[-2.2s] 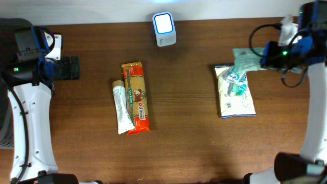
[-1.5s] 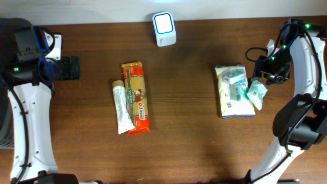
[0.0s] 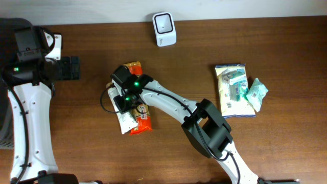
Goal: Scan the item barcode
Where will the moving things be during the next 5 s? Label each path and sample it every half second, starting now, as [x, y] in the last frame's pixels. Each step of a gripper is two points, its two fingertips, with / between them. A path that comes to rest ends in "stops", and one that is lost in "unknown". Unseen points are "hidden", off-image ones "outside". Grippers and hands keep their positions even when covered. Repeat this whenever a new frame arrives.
white tube with gold cap: [122, 108] [175, 74] [179, 100] [178, 91] [178, 68] [178, 47] [176, 25] [173, 22] [171, 25] [191, 41] [242, 72]
robot's right gripper: [121, 109]/[122, 109] [173, 72]/[173, 72] [179, 100]/[179, 100] [179, 110]/[179, 110] [176, 71]/[176, 71] [181, 77]/[181, 77] [182, 27]/[182, 26] [180, 30]/[180, 29] [179, 34]/[179, 34] [188, 47]/[189, 47] [244, 80]/[244, 80]

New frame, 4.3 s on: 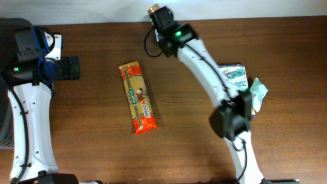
small teal packet: [257, 94] [257, 94] [257, 96] [262, 97] [286, 102] stops
white tube with gold cap: [167, 28] [229, 61] [244, 85] [247, 89] [266, 103] stops
orange spaghetti pack: [138, 98] [138, 98] [138, 98] [138, 98] [138, 98] [138, 98] [137, 97] [180, 92] [185, 91] stops
robot's right gripper: [175, 41]/[175, 40] [228, 61]/[228, 61] [239, 92]/[246, 93] [218, 72]/[230, 73] [164, 82]/[178, 79] [141, 104]/[152, 102] [145, 102]/[145, 102] [183, 88]/[183, 88] [163, 99]/[169, 95] [184, 83]/[197, 80] [182, 86]/[194, 82]

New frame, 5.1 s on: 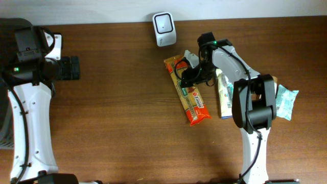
orange spaghetti pack: [187, 90] [185, 95] [195, 92] [187, 96] [181, 98] [180, 98] [175, 95] [171, 93] [171, 89] stops
robot's right gripper: [182, 87]/[193, 83] [184, 90]/[185, 90] [195, 87]/[195, 87] [156, 112]/[162, 106] [182, 77]/[197, 74] [182, 101]/[194, 101] [177, 103]/[177, 103] [171, 94]/[172, 94] [174, 97]/[185, 90] [182, 94]/[194, 89] [180, 98]/[181, 98]

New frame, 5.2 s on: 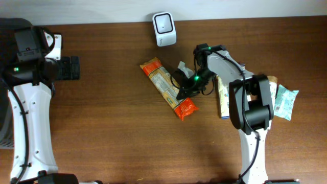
orange spaghetti pack: [169, 88] [172, 78] [172, 69] [164, 59] [156, 47] [153, 38] [157, 35] [161, 31] [158, 29] [122, 63] [139, 78]
robot's right gripper: [179, 99]/[180, 99] [188, 82]/[188, 82] [186, 81]/[186, 81] [165, 70]/[165, 70] [152, 51]/[152, 51] [161, 58]/[161, 58] [165, 55]/[165, 55] [169, 54]/[169, 54] [164, 44]/[164, 44] [130, 72]/[130, 72] [145, 88]/[146, 88]

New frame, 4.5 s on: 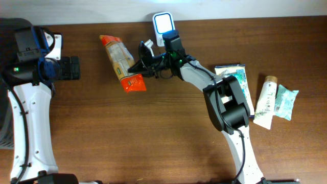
orange spaghetti pack: [122, 63] [139, 78] [197, 63] [246, 58] [253, 88] stops
robot's right gripper: [130, 72]/[130, 72] [145, 88]/[146, 88] [172, 68]/[172, 68] [251, 79]/[252, 79] [250, 87]/[263, 89] [207, 64]/[239, 52] [214, 64]/[249, 48] [242, 52]/[281, 41] [227, 107]/[257, 99] [219, 116]/[245, 107] [219, 116]/[245, 108]

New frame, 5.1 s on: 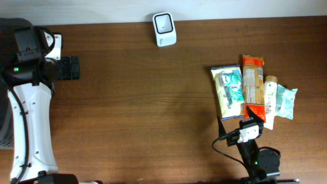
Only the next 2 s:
robot's left gripper: [44, 67]/[75, 66] [48, 75]/[83, 76] [76, 107]/[107, 109] [84, 116]/[112, 118] [84, 116]/[112, 118]

